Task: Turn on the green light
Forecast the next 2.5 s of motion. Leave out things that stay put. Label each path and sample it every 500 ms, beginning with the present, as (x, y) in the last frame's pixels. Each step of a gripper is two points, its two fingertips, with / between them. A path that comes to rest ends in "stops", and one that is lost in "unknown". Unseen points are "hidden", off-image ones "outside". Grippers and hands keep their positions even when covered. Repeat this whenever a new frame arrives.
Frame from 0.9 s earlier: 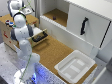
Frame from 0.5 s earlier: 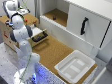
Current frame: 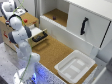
gripper: (17, 19)/(11, 22) (15, 21)/(13, 22) (15, 23)/(15, 23) (16, 21)/(16, 21) (18, 19)/(16, 20) (23, 18)/(17, 21)

